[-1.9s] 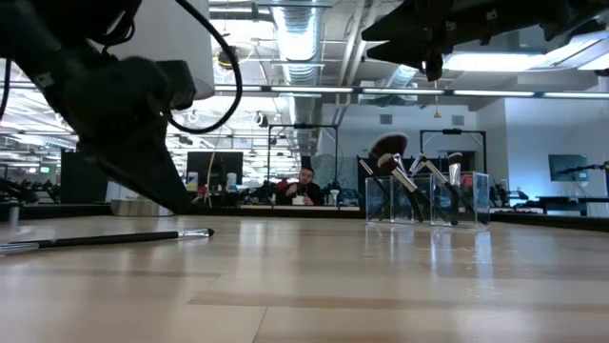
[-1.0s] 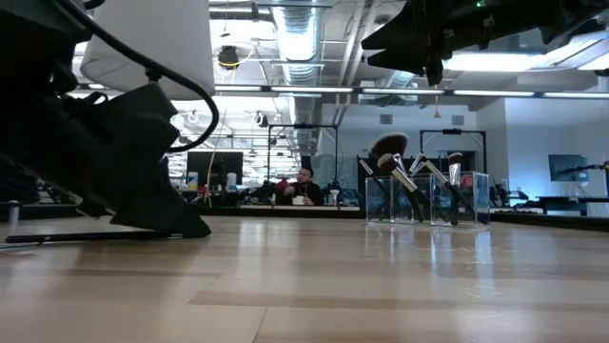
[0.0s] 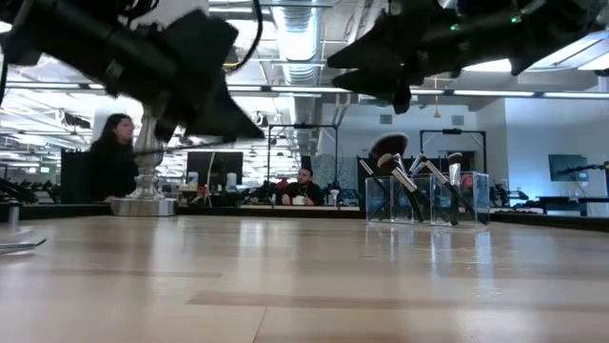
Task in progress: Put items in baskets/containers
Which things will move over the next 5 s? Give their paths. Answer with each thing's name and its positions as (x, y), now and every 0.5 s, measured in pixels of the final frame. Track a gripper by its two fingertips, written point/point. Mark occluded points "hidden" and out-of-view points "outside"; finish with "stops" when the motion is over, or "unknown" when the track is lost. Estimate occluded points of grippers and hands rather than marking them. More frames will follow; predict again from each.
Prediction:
black eyeshadow brush: (190, 146) (245, 12) (273, 18) (274, 16) (283, 25) (335, 73) (387, 122) (416, 169) (414, 186) stops
robot's left gripper: (261, 136)/(261, 136) outside outside outside outside (314, 23)/(319, 11) (310, 9)/outside (311, 9)/outside (311, 57)/(316, 43) (236, 97)/(236, 74) outside
robot's right gripper: (326, 64)/(329, 82) (323, 47)/(325, 62) (280, 5)/(280, 22) outside/(273, 4) (271, 6)/(271, 8) (288, 62)/(289, 63) (405, 90)/(405, 90) (412, 153)/(413, 153) (401, 144)/(409, 145) (376, 8)/(381, 17) (370, 7)/(375, 14)

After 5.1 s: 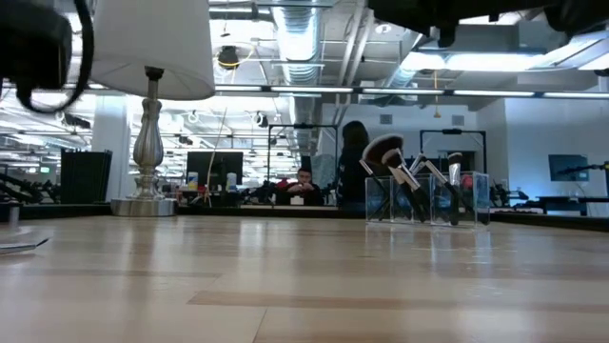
thin angled eyeliner brush: (11, 249) (11, 249) (27, 249) (159, 230) (176, 228) (177, 228) (185, 184) (195, 117) hidden hidden hidden
robot's left gripper: outside outside (45, 274)/(44, 274) (207, 233)/(207, 234) (218, 232)/(223, 234) (204, 246)/(209, 249) (219, 234)/(220, 234) (267, 23)/(267, 23) outside outside outside
robot's right gripper: (367, 5)/(372, 13) (364, 9)/(369, 16) (363, 14)/(367, 22) (366, 13)/(369, 23) (369, 9)/(371, 19) (368, 11)/(371, 21) (367, 14)/(369, 24) (337, 21)/(341, 41) outside outside outside

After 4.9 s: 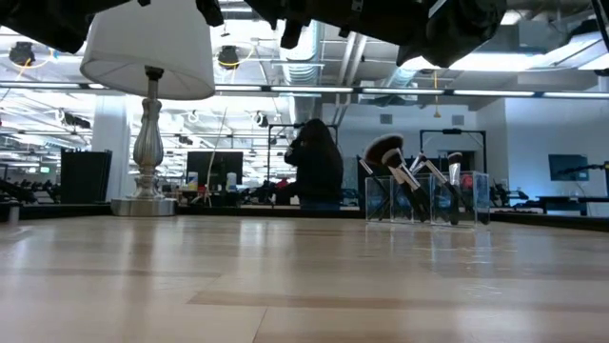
robot's right gripper: outside outside outside outside outside outside outside outside/(217, 7) (213, 1)/(219, 22) outside/(220, 6) outside

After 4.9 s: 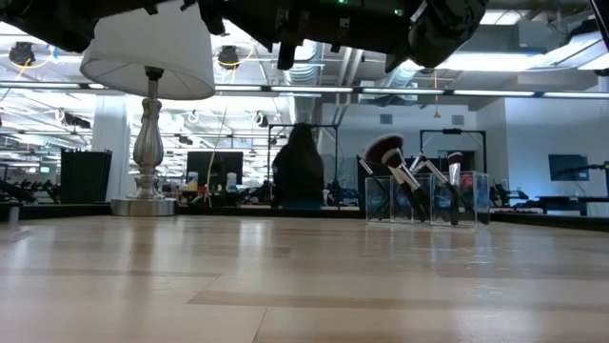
thin angled eyeliner brush: hidden hidden hidden hidden (435, 142) (437, 159) (443, 178) (451, 189) stops
robot's right gripper: outside outside outside (285, 28)/(285, 28) (420, 105)/(420, 105) (433, 165)/(433, 165) (429, 173)/(433, 173) (402, 145)/(413, 145) outside outside outside

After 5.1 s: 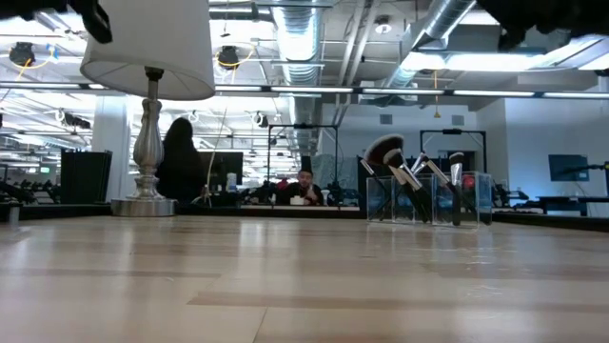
robot's left gripper: outside outside (136, 2)/(136, 2) (143, 18)/(143, 17) (149, 35)/(149, 35) (152, 47)/(152, 46) stops
robot's right gripper: outside (502, 11)/(490, 21) (491, 48)/(480, 57) (495, 68)/(483, 76) stops

